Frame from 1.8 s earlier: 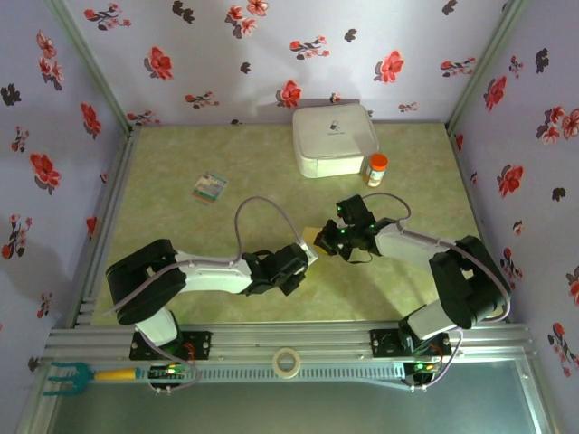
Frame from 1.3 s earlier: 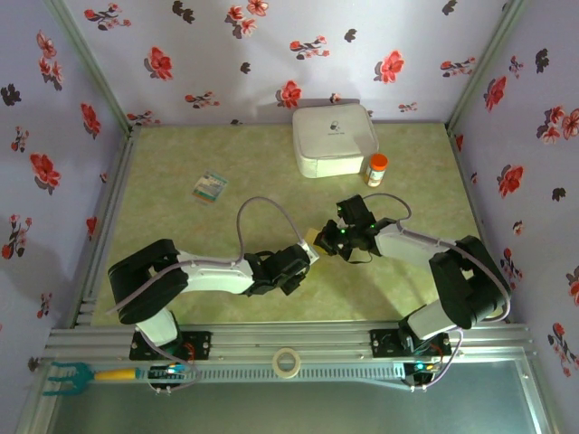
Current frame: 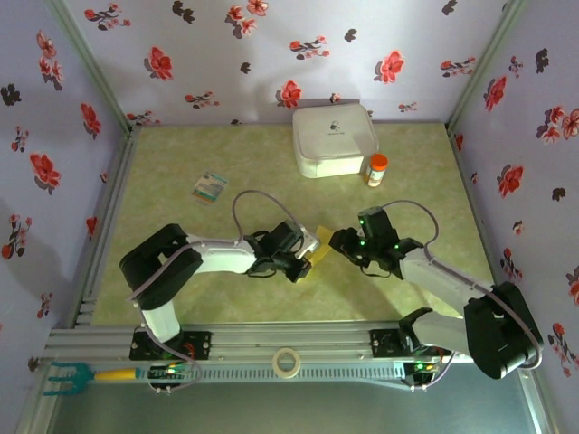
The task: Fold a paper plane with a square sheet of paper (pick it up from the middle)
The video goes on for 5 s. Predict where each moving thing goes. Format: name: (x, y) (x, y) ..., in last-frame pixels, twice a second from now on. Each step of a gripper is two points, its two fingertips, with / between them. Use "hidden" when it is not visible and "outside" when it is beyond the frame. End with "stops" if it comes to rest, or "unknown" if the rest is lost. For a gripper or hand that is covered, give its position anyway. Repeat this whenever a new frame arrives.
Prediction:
robot's right gripper: (332, 237)/(341, 244) (325, 242)/(328, 244) (323, 239)/(326, 241) (322, 238)/(324, 239) (323, 242)/(324, 243) (323, 241)/(325, 242) (323, 241)/(325, 242) (325, 240)/(328, 242) (330, 238)/(334, 240) (335, 235)/(339, 238) (335, 235)/(338, 238)

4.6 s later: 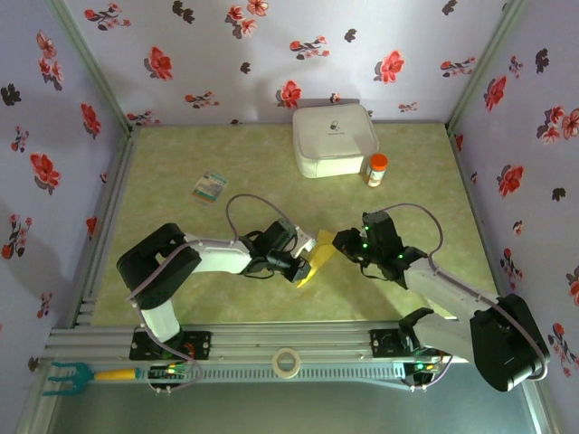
robot's right gripper: (335, 235)/(339, 238) (335, 234)/(338, 237) (331, 233)/(334, 235) (322, 241)/(323, 242) (317, 245)/(318, 245) (320, 244)/(321, 245) (318, 248)/(318, 249) (315, 248)/(316, 248) (322, 250)/(323, 251) stops

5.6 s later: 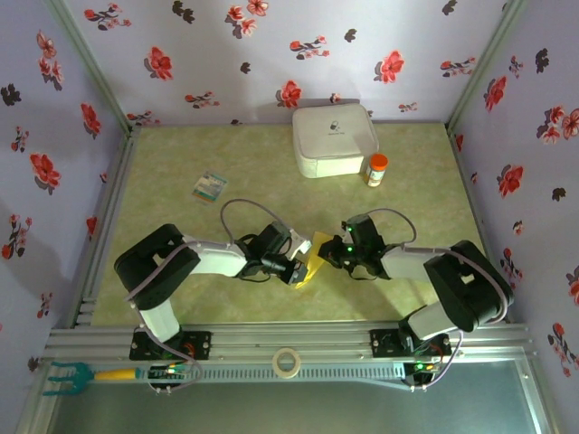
robot's left gripper: (309, 273)/(309, 273) (308, 272)/(308, 272) (305, 271)/(309, 273) (300, 269)/(308, 272) (299, 270)/(306, 272) (304, 275)/(305, 275) (304, 279)/(304, 279) (303, 280)/(303, 280) (303, 281)/(305, 281) (302, 287)/(305, 287) (294, 269)/(297, 270)

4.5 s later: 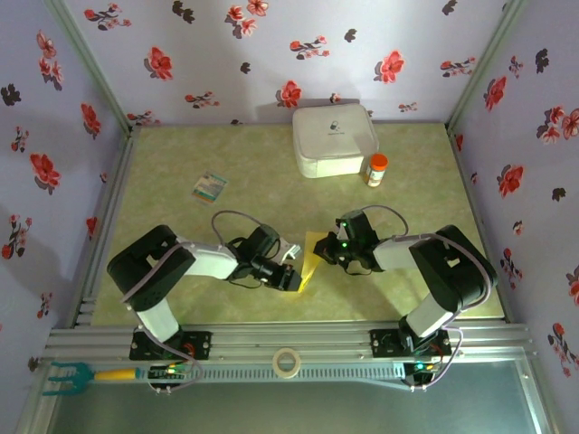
robot's left gripper: (302, 287)/(305, 287) (294, 268)/(297, 269) (312, 254)/(312, 254) (312, 262)/(312, 262) (311, 264)/(311, 264) (311, 264)/(311, 264) (312, 263)/(312, 263) (312, 263)/(312, 263) (312, 263)/(312, 263) (314, 261)/(316, 261) (314, 276)/(315, 276)
robot's right gripper: (314, 247)/(315, 247) (315, 247)/(315, 247) (315, 247)/(315, 247) (315, 247)/(315, 247) (320, 234)/(321, 234) (317, 247)/(318, 247) (326, 236)/(327, 236) (340, 219)/(341, 220) (321, 240)/(322, 240) stops

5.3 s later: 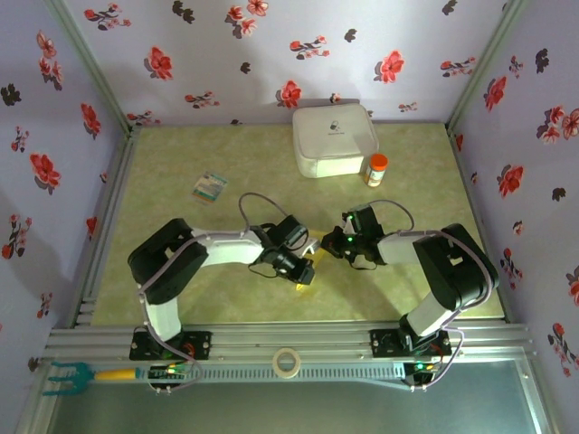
yellow folded paper: (312, 252) (312, 252) (312, 252) (312, 252) (313, 252) (314, 251) (315, 250) (315, 250) (298, 243) (282, 240) (276, 248)
robot's left gripper: (313, 280)/(314, 281) (295, 260)/(302, 261) (294, 261)/(301, 260) (298, 262)/(303, 261) (299, 262)/(304, 261) (301, 261)/(306, 260) (303, 262)/(309, 260) (310, 264)/(314, 263) (304, 257)/(304, 257) (276, 249)/(276, 249) (273, 252)/(274, 253)
robot's right gripper: (322, 241)/(322, 241) (322, 241)/(322, 241) (322, 241)/(322, 241) (322, 241)/(322, 241) (319, 238)/(322, 239) (330, 241)/(334, 244) (329, 251)/(333, 253) (327, 252)/(331, 254) (332, 248)/(336, 251) stops

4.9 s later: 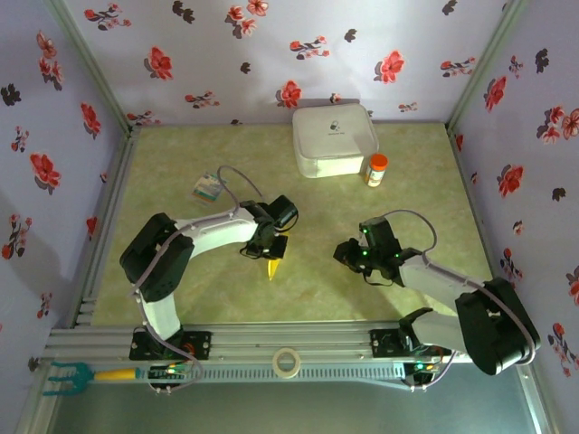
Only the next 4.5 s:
robot's left gripper: (274, 252)/(274, 252) (275, 252)/(279, 253) (279, 253)/(283, 253) (281, 252)/(281, 252) (282, 250)/(282, 250) (281, 249)/(285, 249) stops
robot's right gripper: (335, 250)/(340, 253) (335, 251)/(339, 254) (334, 252)/(339, 254) (315, 241)/(320, 244) (295, 231)/(301, 236) (296, 238)/(298, 240) stops

